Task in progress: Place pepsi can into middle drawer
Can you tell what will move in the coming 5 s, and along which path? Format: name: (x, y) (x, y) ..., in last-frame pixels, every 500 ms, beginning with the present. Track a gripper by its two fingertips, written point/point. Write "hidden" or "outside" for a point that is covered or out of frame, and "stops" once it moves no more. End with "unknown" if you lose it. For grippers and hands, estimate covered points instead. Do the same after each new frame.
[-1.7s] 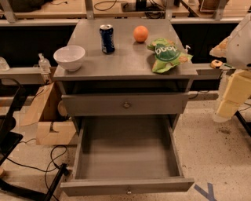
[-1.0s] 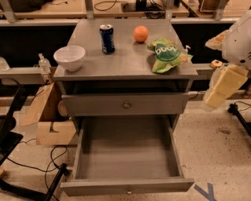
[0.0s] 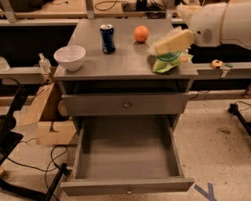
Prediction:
robot gripper with yellow fingers: (151, 50)/(179, 8) (137, 39)/(166, 2) (120, 39)/(150, 5) (106, 45)/(136, 15) (103, 52)/(129, 29) (110, 52)/(135, 32) (111, 50)/(136, 30) (105, 44)/(131, 25) (98, 42)/(125, 23) (98, 42)/(123, 23) (99, 42)/(123, 24)

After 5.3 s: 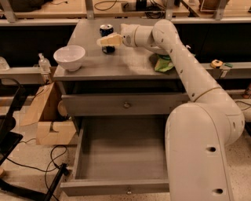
blue pepsi can: (107, 39) (107, 39) (107, 39) (107, 39) (106, 39) (104, 40) (102, 40) (102, 36) (108, 24) (116, 50) (124, 76)
robot gripper with yellow fingers: (98, 42)/(122, 25) (96, 42)/(120, 24) (94, 40)/(119, 23) (93, 40)/(114, 23) (92, 39)/(110, 25) (92, 38)/(105, 26) (93, 37)/(100, 28) (92, 32)/(101, 23) (97, 20)/(107, 11) (105, 49)/(116, 36) (113, 77)/(125, 61)

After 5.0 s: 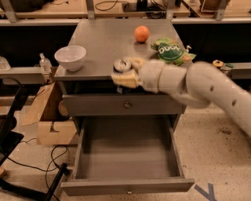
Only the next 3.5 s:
blue pepsi can: (124, 76) (135, 108) (138, 124) (130, 129) (121, 134) (119, 143) (117, 148) (116, 148)
robot gripper with yellow fingers: (113, 77)/(125, 61) (125, 109)/(137, 95) (129, 124)/(140, 111) (122, 129)/(131, 117) (114, 135)/(123, 122) (112, 144)/(120, 132) (110, 148)/(118, 136) (109, 148)/(118, 136)

